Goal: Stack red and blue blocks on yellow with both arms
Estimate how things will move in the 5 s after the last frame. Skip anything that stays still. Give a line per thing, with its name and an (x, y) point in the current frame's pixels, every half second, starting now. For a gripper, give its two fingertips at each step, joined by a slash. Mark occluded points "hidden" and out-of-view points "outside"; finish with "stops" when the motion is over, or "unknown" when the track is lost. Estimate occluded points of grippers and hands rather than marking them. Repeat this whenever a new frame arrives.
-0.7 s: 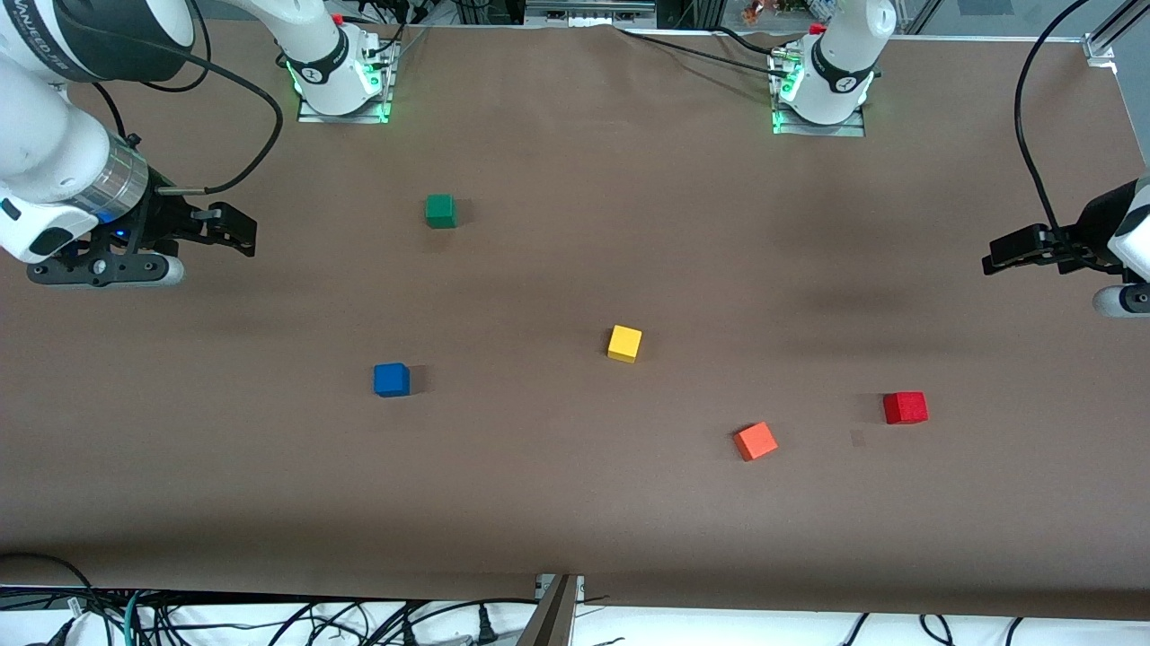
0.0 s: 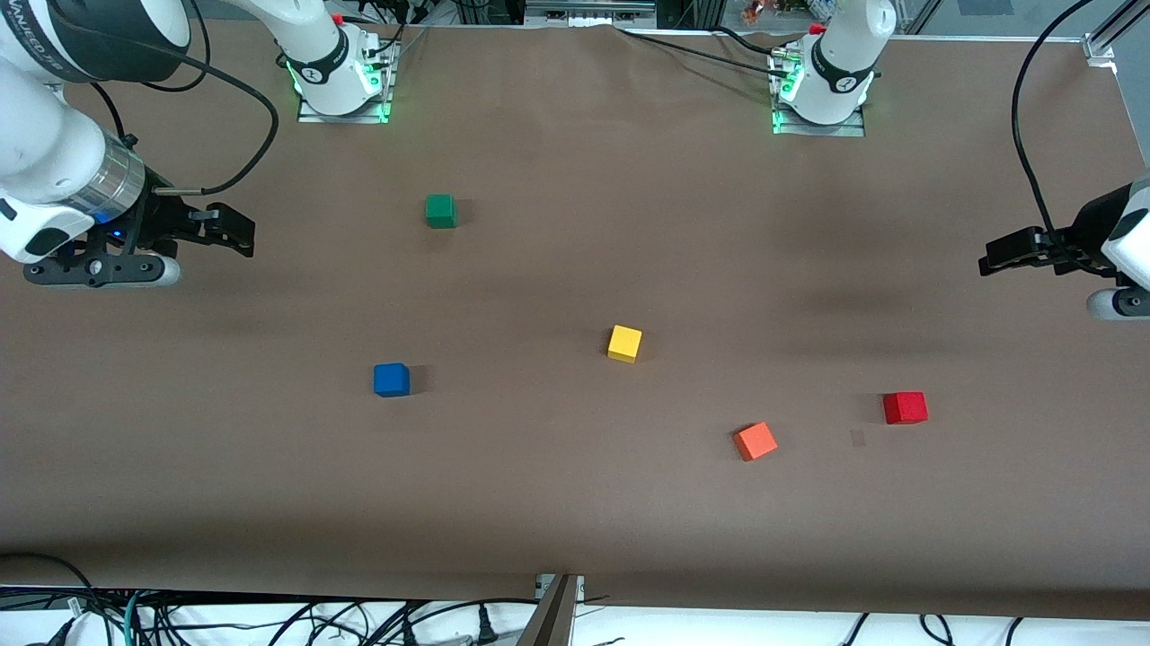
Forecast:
red block: (906, 407) (906, 407) (906, 407) (903, 408) (900, 411) (897, 414) (821, 392) (720, 362) (647, 340) (629, 334) (624, 334)
blue block: (392, 379) (392, 379) (392, 379) (392, 379) (392, 379) (392, 379) (391, 377) (389, 375) (378, 360) (359, 332) (366, 328)
robot's left gripper: (983, 268)/(1052, 267) (946, 319)/(1007, 317) (918, 380)/(972, 376) (884, 404)/(932, 403) (882, 401)/(928, 401) (887, 402)/(914, 402) (812, 403)/(842, 405) (650, 343)/(679, 349) (621, 325)/(650, 330) (613, 320)/(642, 326) (612, 322)/(639, 329)
robot's right gripper: (178, 252)/(247, 251) (177, 255)/(247, 254) (194, 288)/(263, 287) (243, 319)/(306, 318) (294, 349)/(350, 347) (357, 379)/(407, 376) (369, 380)/(409, 377) (377, 380)/(405, 378) (361, 361)/(391, 357) (334, 323)/(368, 318) (341, 324)/(374, 319)

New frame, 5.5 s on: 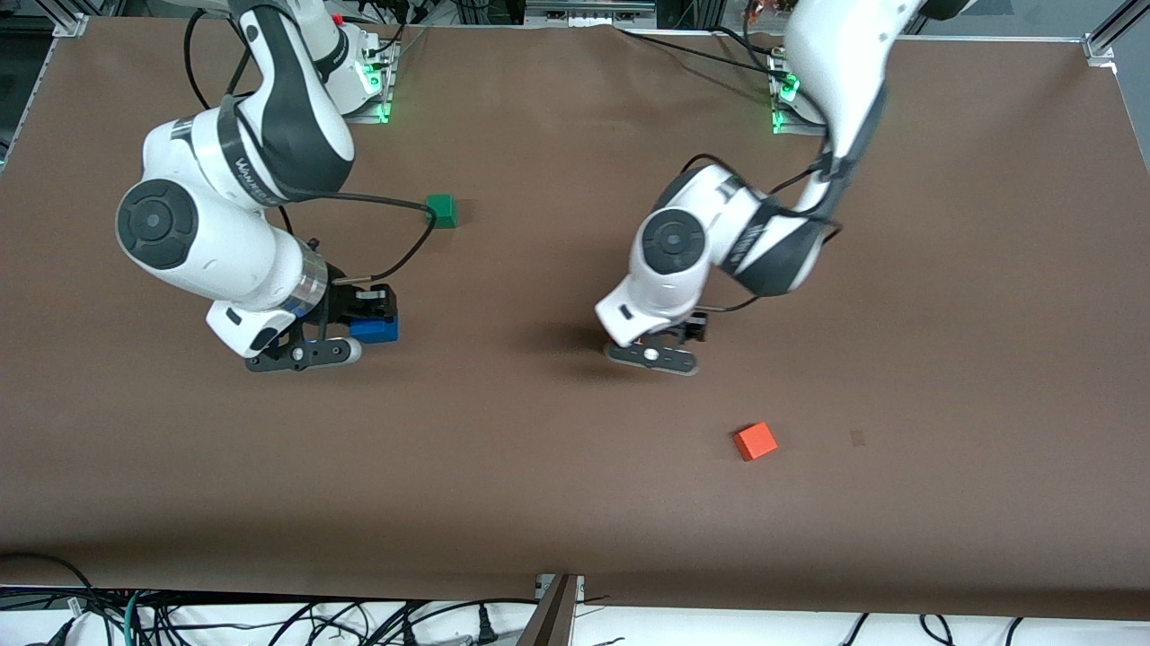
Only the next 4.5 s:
blue block: (376, 327) (461, 324) (547, 322) (620, 319) stops
robot's left gripper: (627, 327)/(679, 337) (789, 366)/(857, 360) (925, 357)/(996, 351) (962, 323)/(1030, 324) (955, 270)/(1025, 272) (953, 250)/(1023, 250) (953, 250)/(1022, 249) (951, 254)/(1020, 253) (956, 256)/(1025, 255) (959, 263)/(1029, 262)
robot's right gripper: (355, 320)/(389, 317) (458, 300)/(492, 301) (569, 317)/(600, 323) (606, 310)/(636, 316) (611, 314)/(640, 320) (608, 315)/(644, 322) (586, 317)/(637, 329) (437, 305)/(498, 316) (276, 234)/(338, 244) (189, 211)/(253, 212)

